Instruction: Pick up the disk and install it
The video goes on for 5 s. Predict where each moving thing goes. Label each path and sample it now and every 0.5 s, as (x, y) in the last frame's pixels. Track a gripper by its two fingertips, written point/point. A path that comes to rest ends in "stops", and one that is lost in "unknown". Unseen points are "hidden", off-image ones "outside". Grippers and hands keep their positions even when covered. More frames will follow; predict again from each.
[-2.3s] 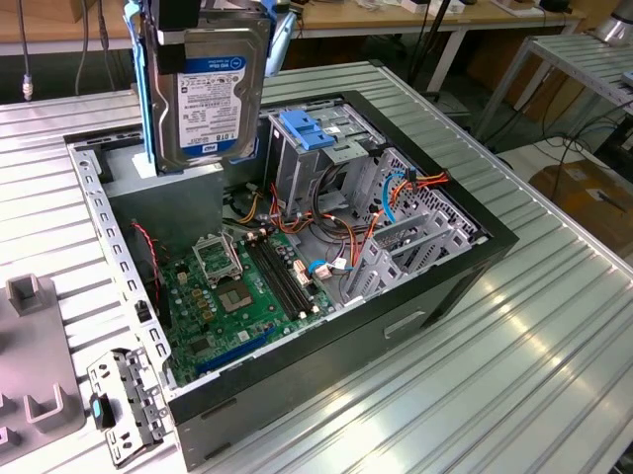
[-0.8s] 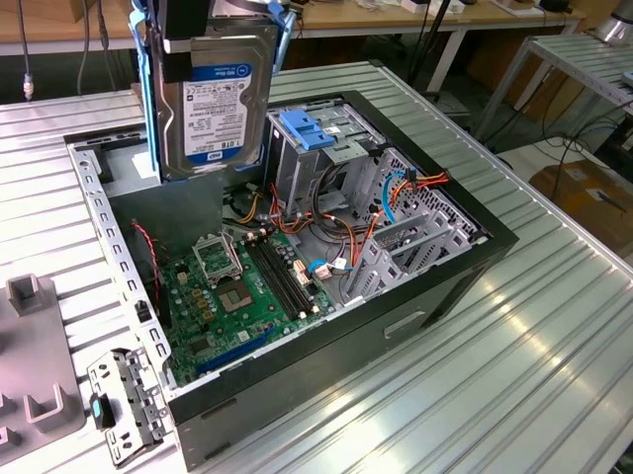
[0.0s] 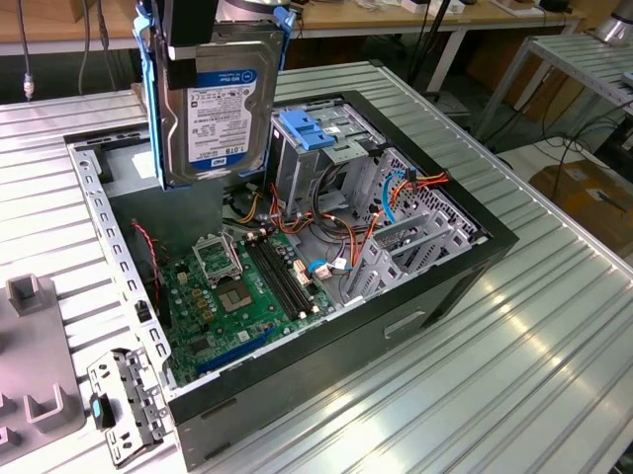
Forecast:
hard disk in blue caddy: (217, 106) (217, 106) (217, 106) (217, 106) (222, 112) (231, 119) (248, 117) (270, 114) (289, 111) (291, 111) (296, 117)
gripper: (177, 70)/(189, 89) (177, 71)/(189, 89) (177, 71)/(189, 89) (178, 71)/(189, 90) (183, 79)/(196, 98) (190, 85)/(203, 104) (215, 81)/(229, 100) (245, 77)/(259, 95) (255, 76)/(269, 93) (256, 77)/(271, 94) (260, 82)/(275, 100)

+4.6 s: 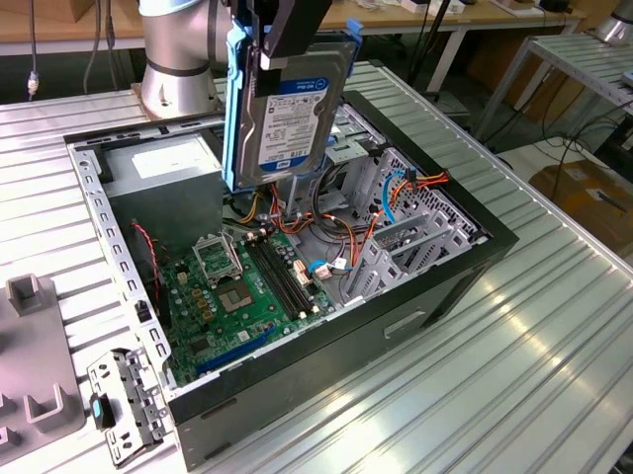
hard disk in blue caddy: (291, 112) (297, 118) (306, 129) (318, 143) (335, 146) (352, 148) (369, 150) (378, 151) (381, 153) (386, 160) (399, 166)
gripper: (256, 77)/(271, 95) (262, 83)/(277, 101) (271, 93)/(286, 112) (285, 111)/(302, 132) (304, 119)/(322, 139) (330, 118)/(348, 138) (346, 118)/(364, 137) (354, 119)/(372, 138) (354, 119)/(372, 137) (355, 120)/(373, 139) (376, 138)/(395, 158)

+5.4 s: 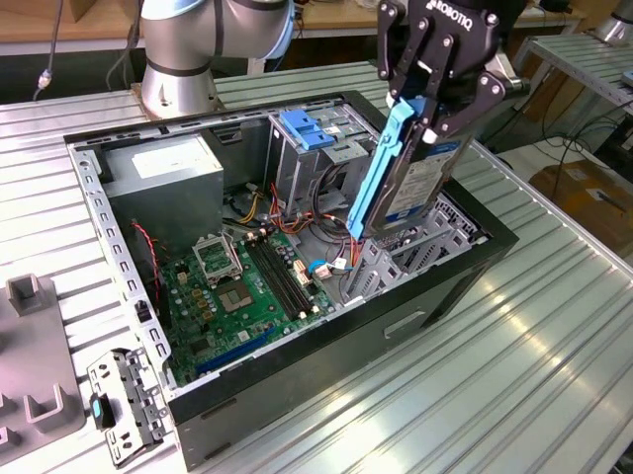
hard disk in blue caddy: (413, 169) (426, 169) (432, 173) (432, 179) (432, 180) (432, 181) (432, 182) stops
gripper: (399, 137)/(418, 156) (418, 138)/(437, 155) (425, 141)/(443, 158) (424, 149)/(442, 166) (424, 150)/(442, 166) (424, 151)/(443, 168) (425, 152)/(444, 169) stops

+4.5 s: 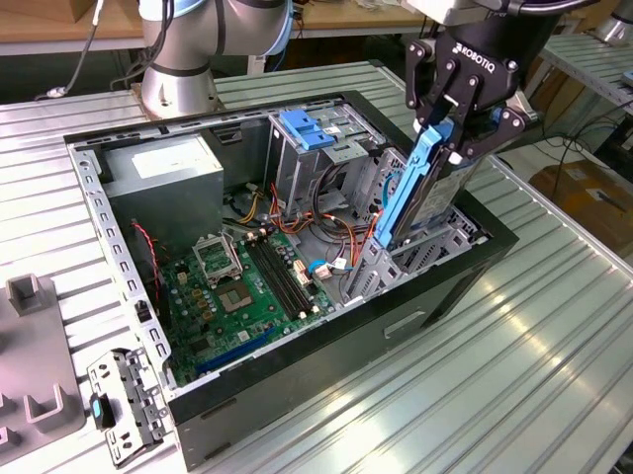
hard disk in blue caddy: (431, 185) (431, 186) (431, 188) (430, 189) (430, 190) (412, 224) (401, 247) (397, 256) stops
gripper: (424, 156)/(443, 172) (425, 157)/(443, 174) (423, 159)/(442, 176) (422, 161)/(441, 178) (422, 162)/(440, 179) (422, 162)/(440, 179) (419, 161)/(442, 182) (416, 175)/(433, 191) (421, 191)/(422, 191) (423, 196)/(424, 196) (420, 202)/(420, 203)

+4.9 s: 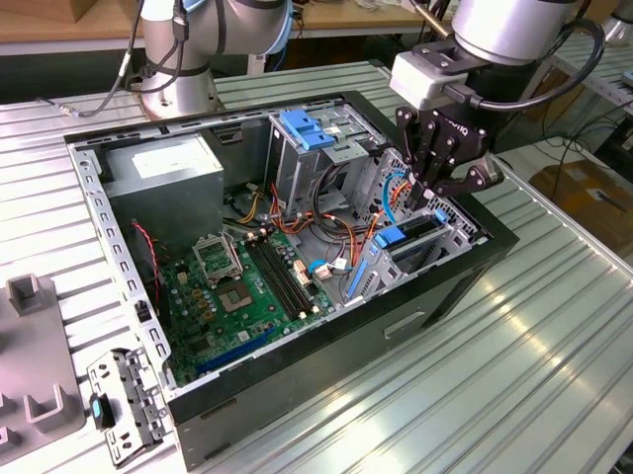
gripper: (420, 202)/(421, 202) (420, 203)/(420, 203) (420, 203)/(420, 203) (420, 202)/(420, 203) (429, 199)/(429, 199) (440, 194)/(441, 195) (440, 193)/(441, 193) (442, 191)/(442, 191) (445, 187)/(446, 188) (449, 183)/(450, 184) (453, 178)/(453, 179)

